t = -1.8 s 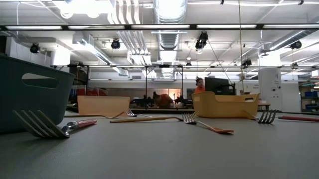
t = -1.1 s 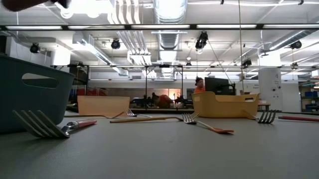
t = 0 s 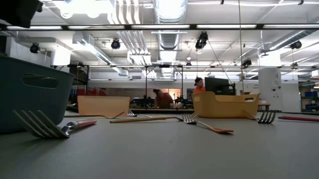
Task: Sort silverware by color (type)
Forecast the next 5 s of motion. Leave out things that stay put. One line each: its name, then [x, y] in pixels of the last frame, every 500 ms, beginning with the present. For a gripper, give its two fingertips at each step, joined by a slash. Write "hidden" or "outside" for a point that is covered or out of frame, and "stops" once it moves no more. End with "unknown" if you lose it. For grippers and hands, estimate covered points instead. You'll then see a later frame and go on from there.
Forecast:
robot's right gripper: outside outside outside/[184, 4] [204, 5]/[187, 15] stops

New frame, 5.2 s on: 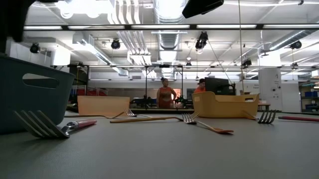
robot's left gripper: [19, 42]/[8, 41] [70, 23]/[66, 23] [95, 10]/[95, 11] [85, 29]/[85, 30] [86, 18]/[87, 18] [87, 10]/[88, 10] [86, 8]/[87, 9] [85, 8]/[86, 9] [78, 19]/[79, 19] [75, 19]/[77, 19] [75, 17]/[77, 17]
robot's right gripper: [203, 4]/[187, 16] outside/[174, 2] [152, 13]/[159, 24] [149, 42]/[157, 50] [152, 39]/[160, 46] [162, 51]/[170, 55] [146, 71]/[154, 73] [149, 94]/[155, 92] [149, 95]/[155, 93] [144, 93]/[150, 92] [140, 95]/[148, 95]

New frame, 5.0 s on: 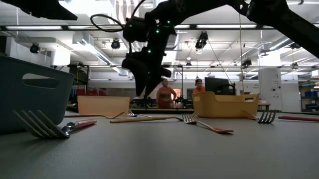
silver fork with orange handle: [144, 116] [144, 116] [144, 116] [144, 116] [143, 115] [147, 78] [143, 53] [138, 32] [137, 29] [138, 31] [139, 33]
robot's left gripper: [75, 17]/[77, 17] [75, 17]/[77, 17] [75, 17]/[77, 17] [75, 17]/[77, 17] [75, 16]/[77, 17] [80, 13]/[82, 13] [95, 19]/[96, 17] [107, 20]/[113, 16] [121, 7]/[128, 1] [128, 9]/[132, 6] [131, 7]/[131, 7]
robot's right gripper: [140, 95]/[148, 95] [139, 104]/[147, 104] [139, 114]/[147, 113] [141, 119]/[146, 119] [144, 113]/[144, 113] [141, 74]/[141, 74] [136, 37]/[136, 37] [132, 19]/[132, 20] [133, 19]/[133, 20] [135, 26]/[135, 26] [135, 32]/[137, 32]

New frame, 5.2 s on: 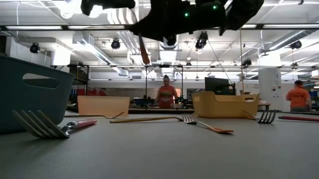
silver fork with orange handle: [139, 33] [134, 33] [129, 33] [129, 33] [130, 34] [131, 35] [132, 36] [134, 34] [137, 32] stops
robot's left gripper: [134, 3]/[134, 3] [136, 1]/[136, 1] outside outside [132, 1]/[132, 1] [131, 2]/outside [121, 8]/[124, 4] [114, 7]/[119, 3] [120, 22]/[127, 19] [134, 26]/[141, 23] [138, 27]/[141, 26]
robot's right gripper: [130, 30]/[134, 33] [128, 29]/[129, 33] [128, 31]/[128, 31] [128, 31]/[128, 31] [130, 34]/[130, 34] [130, 34]/[130, 34] [134, 40]/[134, 40] [135, 41]/[135, 41] [137, 38]/[137, 38] stops

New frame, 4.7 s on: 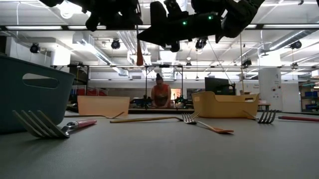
silver fork with orange handle: [138, 32] [139, 33] [137, 31] [124, 43] [112, 54] [108, 70] [104, 87] [105, 87] [108, 88] [109, 89] [110, 92]
robot's left gripper: [135, 26]/[141, 23] [140, 26]/[140, 26] [138, 22]/[138, 22] [123, 27]/[124, 27] [116, 51]/[116, 51] [109, 75]/[109, 75] [107, 86]/[107, 86] [109, 88]/[109, 88] [115, 87]/[115, 87] [113, 89]/[113, 89] [111, 93]/[111, 93]
robot's right gripper: [138, 38]/[138, 38] [138, 39]/[138, 39] [138, 41]/[142, 44] [150, 31]/[154, 35] [153, 38]/[157, 40] [154, 40]/[157, 42] [155, 43]/[158, 44] [156, 45]/[159, 46] [156, 47]/[159, 47] [158, 50]/[161, 50] [158, 50]/[161, 51]

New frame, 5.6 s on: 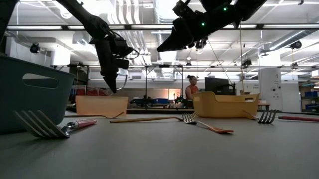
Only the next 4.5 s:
robot's left gripper: [115, 92]/[115, 92] [115, 102]/[115, 102] [116, 103]/[116, 103] [117, 93]/[118, 93] [131, 67]/[133, 66] [133, 54]/[135, 52] [135, 49]/[136, 49] stops
robot's right gripper: [158, 50]/[161, 51] [159, 52]/[162, 52] [159, 52]/[162, 52] [159, 52]/[162, 53] [161, 49]/[166, 53] [166, 51]/[171, 57] [210, 78]/[215, 81] [284, 96]/[280, 96] [278, 110]/[270, 110] [271, 119]/[256, 117]

